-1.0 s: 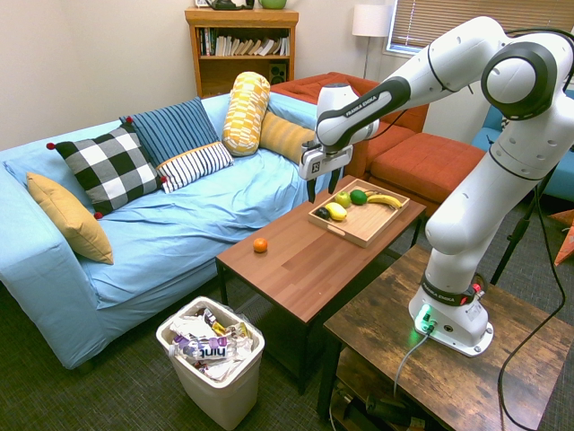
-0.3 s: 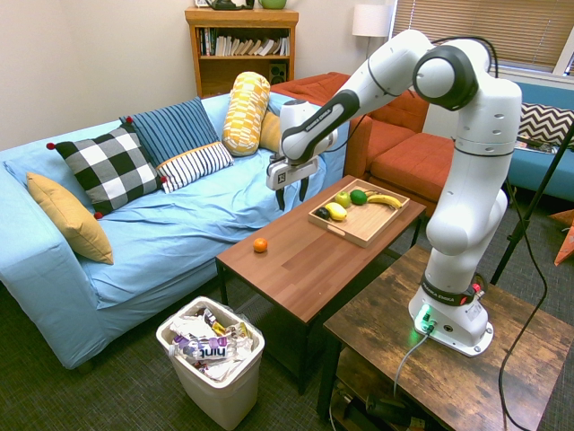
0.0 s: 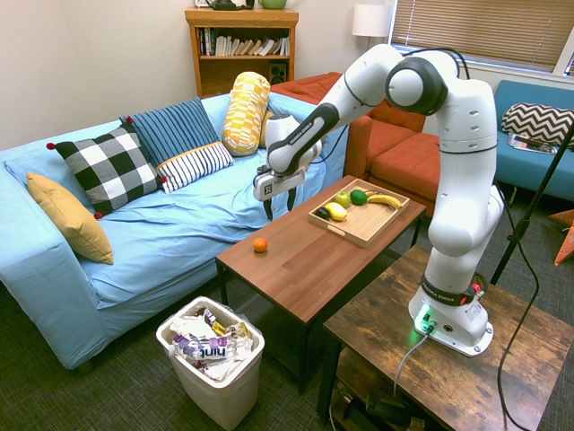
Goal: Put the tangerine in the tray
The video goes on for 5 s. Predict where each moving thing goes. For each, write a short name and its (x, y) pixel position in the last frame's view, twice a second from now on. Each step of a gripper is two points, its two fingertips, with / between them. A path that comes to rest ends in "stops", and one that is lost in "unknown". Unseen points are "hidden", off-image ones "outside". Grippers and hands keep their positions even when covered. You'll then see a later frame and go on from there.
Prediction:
orange tangerine: (260, 245) (260, 245) (260, 245) (260, 245) (260, 245) (282, 230) (321, 216) (359, 203) (361, 216) stops
robot gripper: (270, 220)/(290, 210) (259, 237)/(278, 228) (252, 247)/(270, 239) (254, 248)/(268, 241) (255, 249)/(265, 242) (277, 234)/(288, 228) (316, 220)/(327, 215) (354, 206)/(365, 201) (356, 219)/(367, 215) stops

